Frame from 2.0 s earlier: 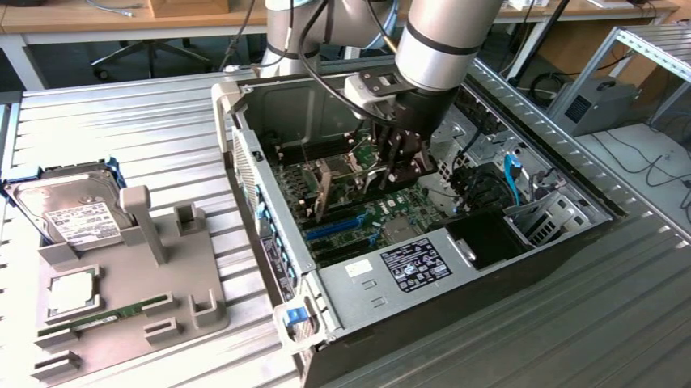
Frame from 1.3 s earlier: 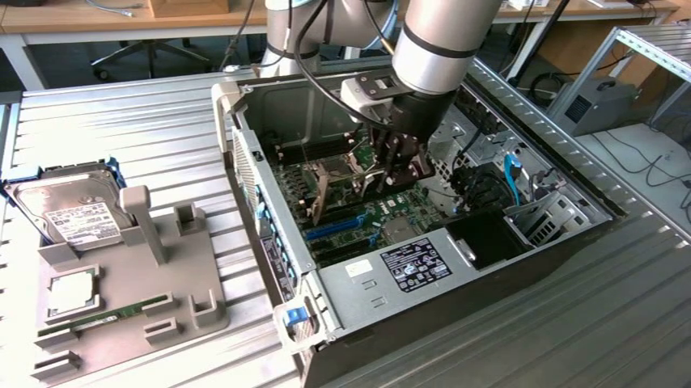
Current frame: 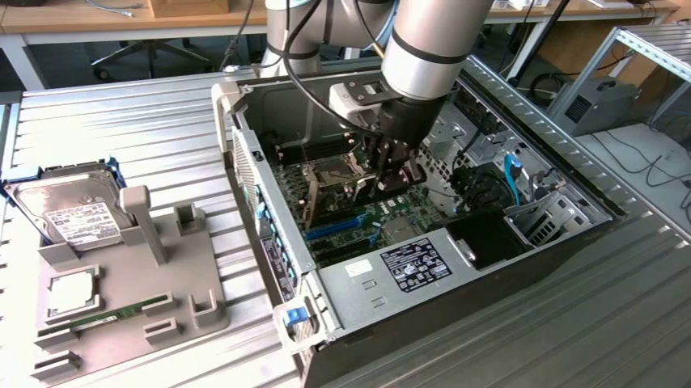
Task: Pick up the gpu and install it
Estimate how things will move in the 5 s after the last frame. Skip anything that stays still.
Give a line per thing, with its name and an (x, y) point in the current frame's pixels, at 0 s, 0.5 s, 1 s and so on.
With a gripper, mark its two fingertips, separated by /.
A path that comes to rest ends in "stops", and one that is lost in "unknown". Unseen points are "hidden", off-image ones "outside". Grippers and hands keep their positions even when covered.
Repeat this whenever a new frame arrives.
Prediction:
graphics card with metal bracket: (351, 200) (349, 201) (347, 202) (346, 202) (345, 202) (343, 204) (342, 207) (340, 209) stops
robot gripper: (371, 197)/(368, 192) (369, 198)/(366, 193) (368, 198)/(365, 193) (367, 198)/(364, 193) (366, 199)/(362, 193) (364, 201)/(361, 196) (362, 203)/(359, 198) (361, 206)/(357, 200) stops

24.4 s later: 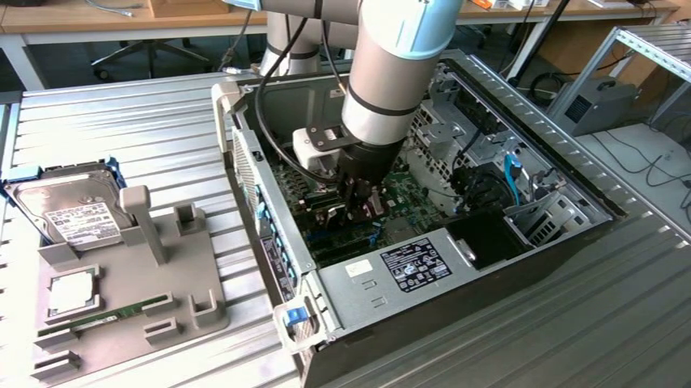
robot gripper: (347, 225)/(343, 220) (349, 228)/(343, 217) (351, 230)/(342, 214) (352, 231)/(341, 212) (352, 229)/(341, 209) (352, 225)/(341, 205) (351, 223)/(340, 204) (350, 223)/(339, 204) (350, 223)/(339, 204) (348, 221)/(340, 207) (344, 219)/(341, 212)

